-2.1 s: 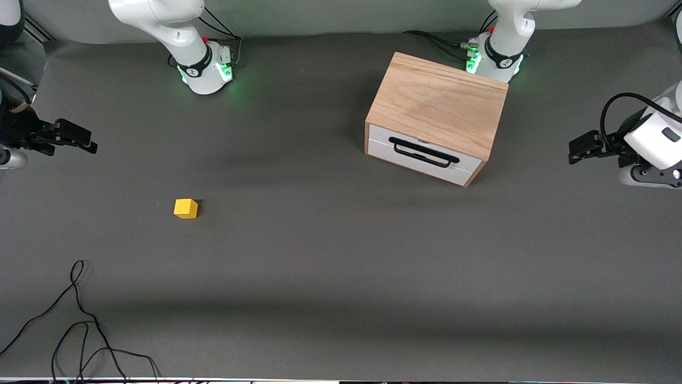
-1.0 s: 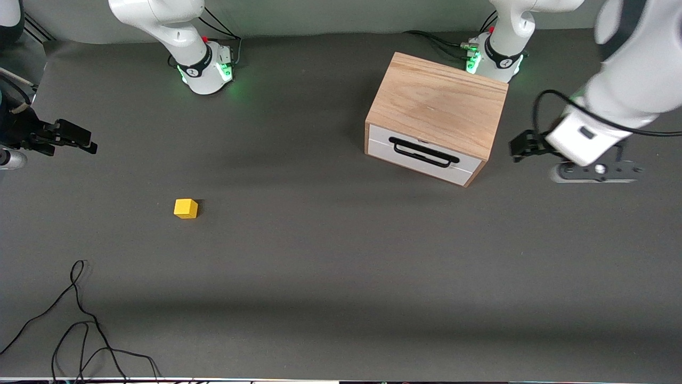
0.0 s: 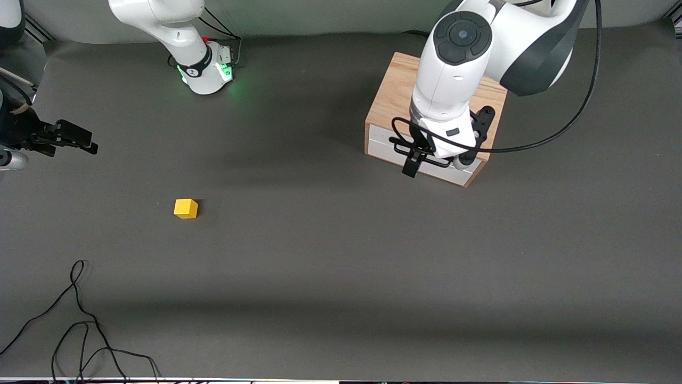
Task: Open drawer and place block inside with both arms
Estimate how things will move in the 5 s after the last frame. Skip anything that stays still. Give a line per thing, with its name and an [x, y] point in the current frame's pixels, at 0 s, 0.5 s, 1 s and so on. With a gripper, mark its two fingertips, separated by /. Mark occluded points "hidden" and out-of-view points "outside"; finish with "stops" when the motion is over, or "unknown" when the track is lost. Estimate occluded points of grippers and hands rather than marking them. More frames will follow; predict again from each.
white-fronted wooden drawer: [433, 126] [433, 126] [433, 126] [433, 126] [433, 126] [433, 126] [433, 126] [432, 127] [431, 130] [428, 137] [425, 146]
robot's left gripper: [411, 171]/[428, 139] [426, 157]/[440, 122] [418, 169]/[430, 137] [414, 182]/[425, 152] [413, 186]/[424, 157] [414, 185]/[425, 156] [414, 184]/[425, 156] [412, 187]/[423, 159] [408, 194]/[419, 166] [404, 201]/[415, 173] [404, 213]/[413, 184]

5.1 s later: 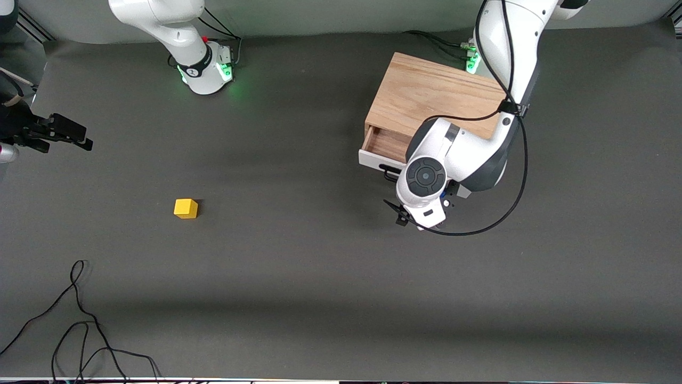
white-fronted wooden drawer: [424, 148] [421, 155] [419, 162] [416, 169] [413, 175] stops
robot's left gripper: [403, 214]/[413, 185] [400, 224]/[410, 195] [399, 226]/[409, 197] [392, 239]/[402, 210] [387, 247]/[397, 218] [394, 254]/[404, 223] [469, 241]/[489, 208] [558, 206]/[591, 183] [563, 181]/[604, 171] [571, 165]/[617, 164] [574, 161]/[621, 163]
robot's right gripper: [50, 149]/[90, 147] [47, 148]/[87, 146] [49, 148]/[88, 147] [49, 152]/[89, 150] [54, 160]/[93, 159] [57, 164]/[96, 162] [74, 179]/[111, 177] [126, 201]/[157, 200] [163, 212]/[191, 210] [173, 210]/[199, 208] [179, 213]/[195, 212]

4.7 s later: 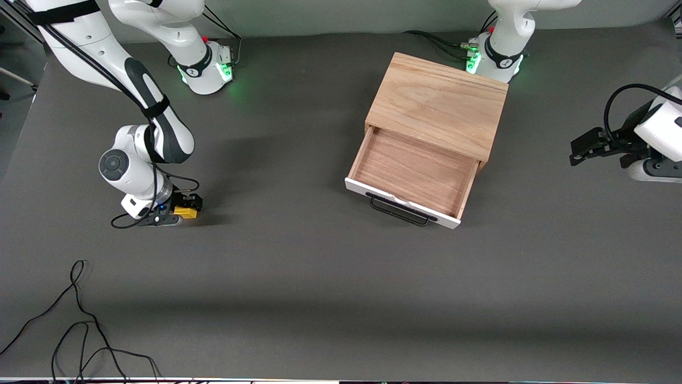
yellow block: [185, 209] [188, 216] [219, 205] [305, 177] [362, 165] [398, 160] [399, 166] stops
robot's right gripper: [177, 210]/[198, 208] [181, 218]/[197, 217] [210, 208]/[228, 209] [294, 174]/[314, 177] [361, 168]/[381, 171] [388, 161]/[406, 164] [387, 169]/[404, 172] [391, 165]/[408, 168] [387, 162]/[418, 168] [366, 168]/[400, 176] [283, 186]/[320, 193]

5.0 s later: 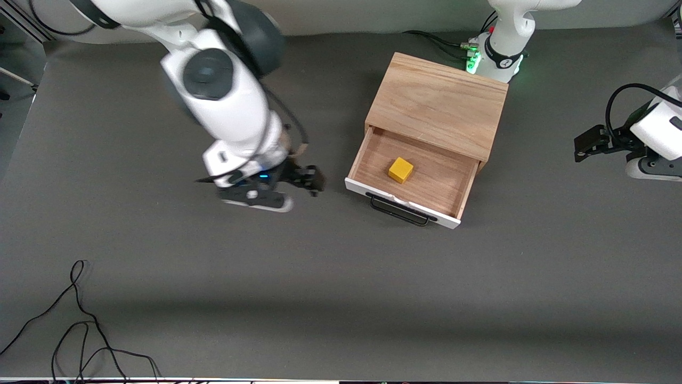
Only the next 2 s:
robot's right gripper: [276, 187]/[313, 193] [150, 184]/[188, 187] [71, 164]/[107, 167] [71, 153]/[108, 154] [62, 153]/[100, 155]

